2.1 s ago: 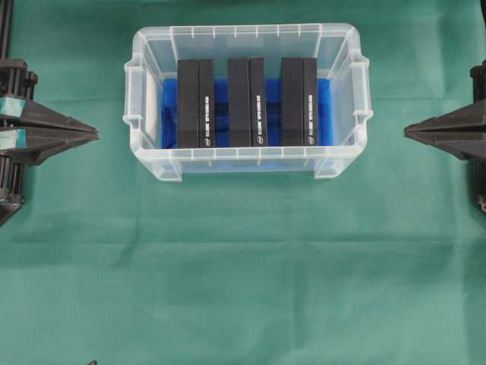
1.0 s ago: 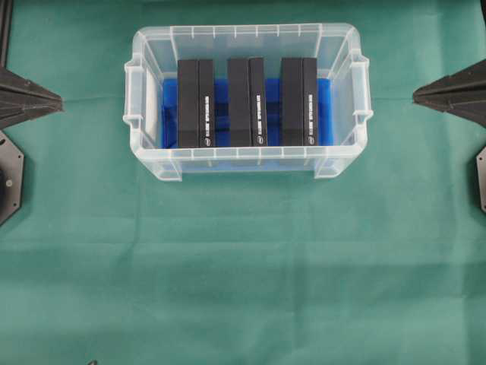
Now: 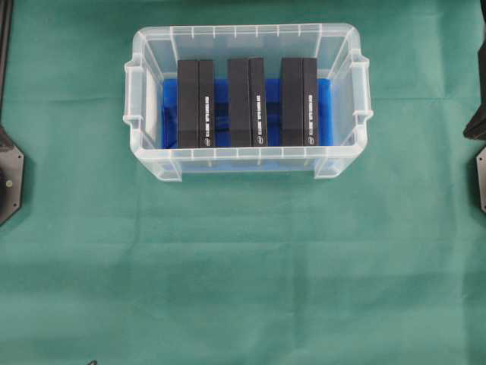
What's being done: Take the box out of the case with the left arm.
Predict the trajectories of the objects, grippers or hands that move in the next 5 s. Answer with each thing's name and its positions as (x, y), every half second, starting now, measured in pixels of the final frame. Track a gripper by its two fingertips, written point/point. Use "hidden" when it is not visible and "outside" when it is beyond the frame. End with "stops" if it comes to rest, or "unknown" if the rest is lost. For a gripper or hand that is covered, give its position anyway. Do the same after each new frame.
robot's left gripper: (7, 138)/(7, 139) (4, 139)/(5, 139) outside (5, 70)/(6, 71) (2, 57)/(7, 57) outside/(33, 60) outside/(47, 70) (51, 61)/(112, 66) (134, 54)/(196, 58) (214, 58)/(275, 63) (228, 57)/(290, 61)
robot's right gripper: (483, 134)/(483, 131) (482, 130)/(483, 126) (482, 130)/(482, 126) (484, 130)/(484, 126) (483, 130)/(484, 126) (482, 130)/(483, 126) outside outside outside outside outside

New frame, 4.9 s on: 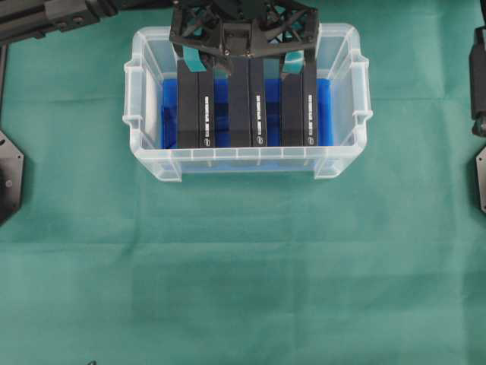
robot's left gripper: (228, 58)/(290, 61) (228, 58)/(291, 61) (229, 58)/(291, 61) (229, 58)/(291, 61) (228, 60)/(290, 64) (224, 79)/(281, 84) (226, 88)/(279, 93) (224, 94)/(276, 98) (220, 99)/(271, 103) (224, 104)/(273, 108) (235, 104)/(267, 106)

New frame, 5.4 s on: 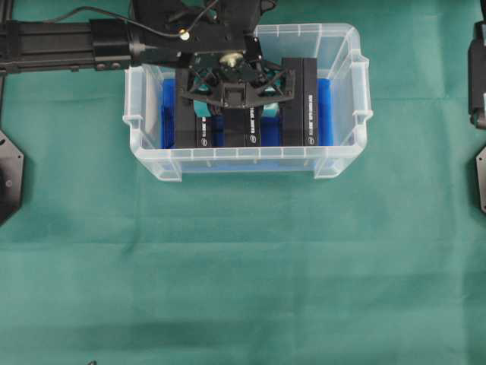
black RealSense box: (241, 106) (253, 95) (251, 81) (243, 70) (243, 70) (243, 70) (245, 83) (247, 127) (245, 190) (236, 213) (229, 232)
robot's left gripper: (228, 103)/(260, 104) (240, 79)/(276, 80) (235, 55)/(276, 55) (224, 40)/(267, 40) (223, 40)/(267, 39) (223, 40)/(267, 39) (223, 40)/(267, 40) (231, 102)/(276, 102) (225, 199)/(272, 198) (219, 229)/(267, 229) (216, 229)/(258, 229)

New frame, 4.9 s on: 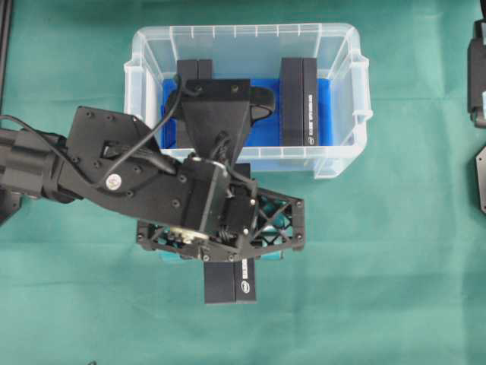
robot's left gripper: (212, 227)/(256, 227) (212, 227)/(249, 227) (214, 225)/(247, 225) (219, 224)/(251, 225) (213, 225)/(262, 227) (212, 224)/(260, 227) (224, 219)/(276, 222) (222, 207)/(282, 210) (208, 201)/(270, 206) (114, 206)/(175, 211) (32, 199)/(90, 202)

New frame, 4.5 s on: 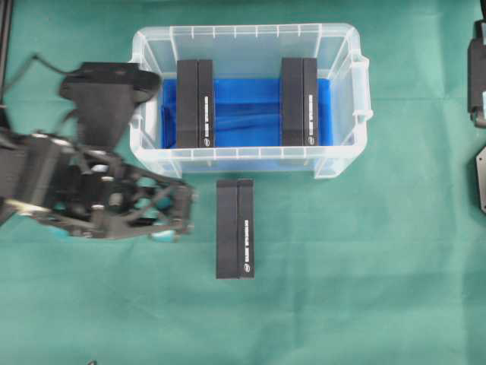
robot's left gripper: (115, 206)/(177, 210) (33, 199)/(91, 202) (28, 159)/(85, 163) (24, 81)/(81, 84) (32, 78)/(88, 81) (113, 69)/(170, 74) (173, 69)/(231, 76) (167, 70)/(226, 78) stops

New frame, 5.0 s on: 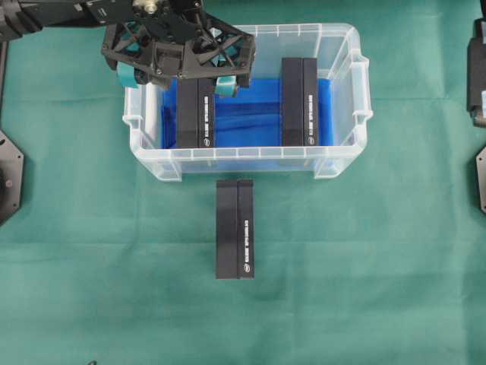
black RealSense box: (195, 108) (195, 108) (195, 108) (195, 108) (195, 108) (195, 108) (193, 107) (198, 101) (191, 89) (183, 78) (182, 78)
robot's left gripper: (165, 72)/(223, 80) (163, 76)/(220, 84) (158, 95)/(211, 99) (170, 103)/(219, 105) (174, 107)/(221, 109) (182, 108)/(214, 109) (180, 109)/(212, 109) (181, 93)/(216, 93) (170, 61)/(210, 59) (158, 45)/(201, 42) (158, 44)/(201, 42)

